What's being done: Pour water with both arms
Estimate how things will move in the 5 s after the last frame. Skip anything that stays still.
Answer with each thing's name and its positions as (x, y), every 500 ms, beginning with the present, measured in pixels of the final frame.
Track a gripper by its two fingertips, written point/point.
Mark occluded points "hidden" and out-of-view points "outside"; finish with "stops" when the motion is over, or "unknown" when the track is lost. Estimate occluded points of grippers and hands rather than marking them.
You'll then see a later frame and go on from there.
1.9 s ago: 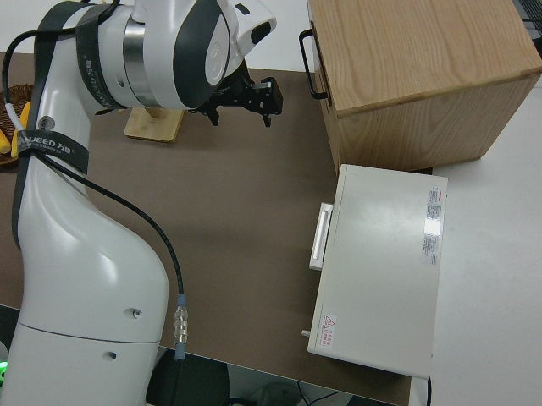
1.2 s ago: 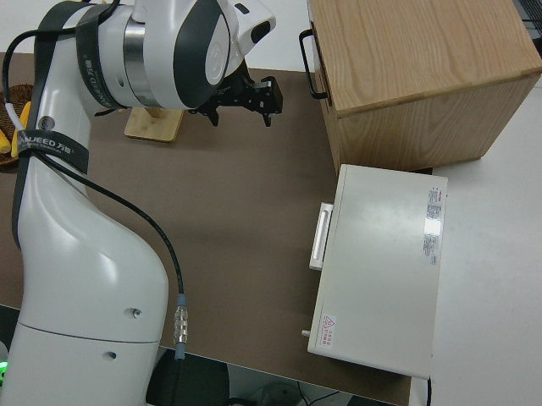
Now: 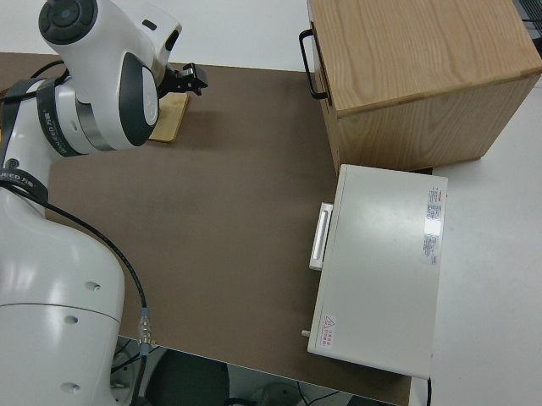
robot's right gripper: (199, 91)/(157, 102) (180, 90)/(142, 104) (176, 92)/(141, 108) (177, 93)/(142, 109) (173, 93)/(142, 110) (168, 84)/(141, 106) (161, 71)/(135, 94) (165, 74)/(141, 98) (161, 75)/(144, 98) (161, 70)/(147, 95) (159, 66)/(147, 90)

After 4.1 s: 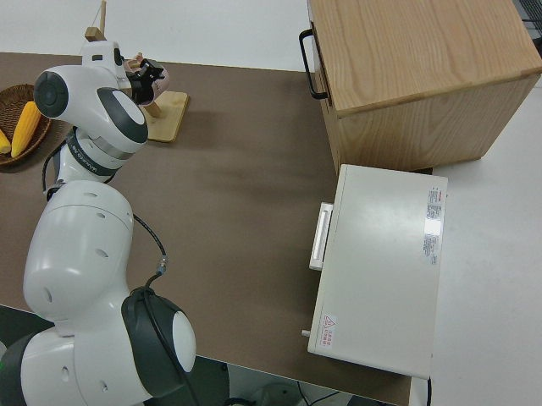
robot's right gripper: (160, 74)/(144, 97) (161, 70)/(148, 94) (158, 66)/(146, 89) (159, 69)/(151, 86) (161, 67)/(153, 81) (160, 68)/(151, 80) (157, 74)/(152, 82) (156, 76)/(152, 80) stops

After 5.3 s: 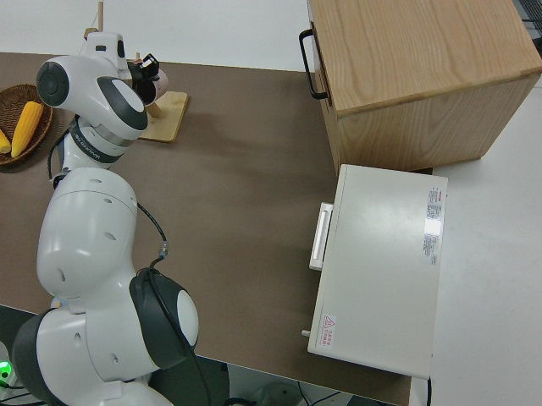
pink mug: (149, 83) (151, 82) (153, 81) (158, 82) (162, 82) (174, 86) (188, 92) (193, 103) (178, 127) (152, 146) (102, 155)
robot's right gripper: (156, 76)/(155, 77) (158, 75)/(156, 76) (158, 73)/(156, 74) (162, 72)/(161, 73) (170, 74)/(169, 76) (179, 76)/(178, 78) (203, 85)/(202, 86) (216, 108)/(215, 109) (199, 135)/(197, 136) (140, 150)/(138, 150) (98, 164)/(96, 164)

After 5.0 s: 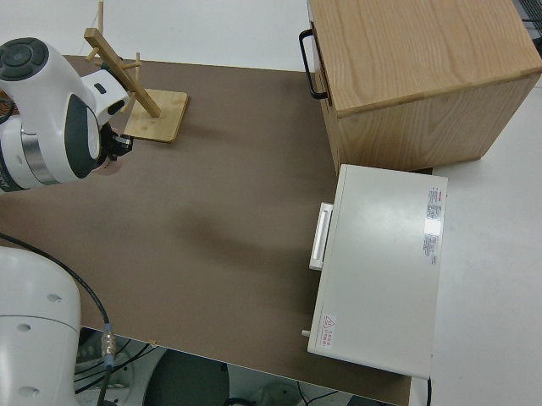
pink mug: (102, 155) (80, 166) (58, 177) (51, 182) (53, 185) (56, 187) stops
robot's right gripper: (98, 164)/(96, 164) (63, 189)/(61, 188) (58, 190)/(56, 190) (65, 194)/(63, 193) (68, 193)/(66, 193) (65, 198)/(64, 197) (72, 200)/(56, 194) (76, 201)/(47, 188) (76, 189)/(45, 179) (112, 158)/(78, 159) (192, 135)/(156, 142)

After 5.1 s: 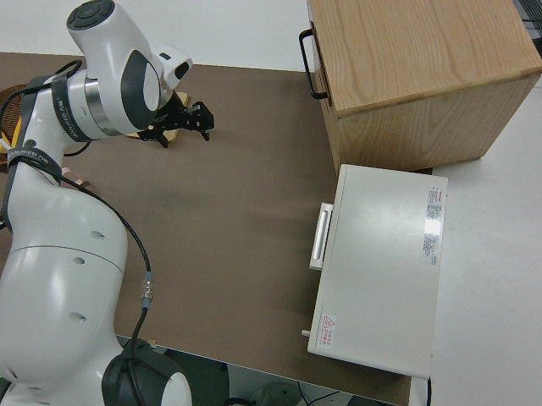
robot's left gripper: outside (4, 205)/outside (14, 205)/(1, 199) (11, 210)/outside (8, 214)/outside (10, 212)/outside (9, 212)/outside (9, 212)/outside (9, 211)/outside (8, 210)/outside (4, 208)/outside
robot's right gripper: (206, 137)/(168, 144) (243, 144)/(201, 146) (279, 153)/(234, 151) (274, 152)/(229, 152) (270, 146)/(224, 146) (256, 135)/(210, 137) (255, 135)/(209, 137) (247, 134)/(201, 137) stops

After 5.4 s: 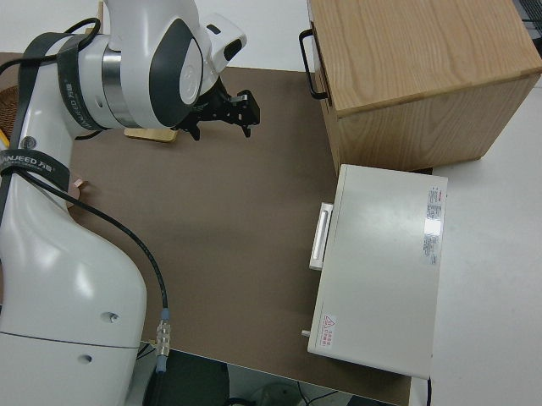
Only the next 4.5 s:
robot's left gripper: (3, 206)/outside (10, 205)/outside (0, 197)/outside outside outside outside outside outside outside outside

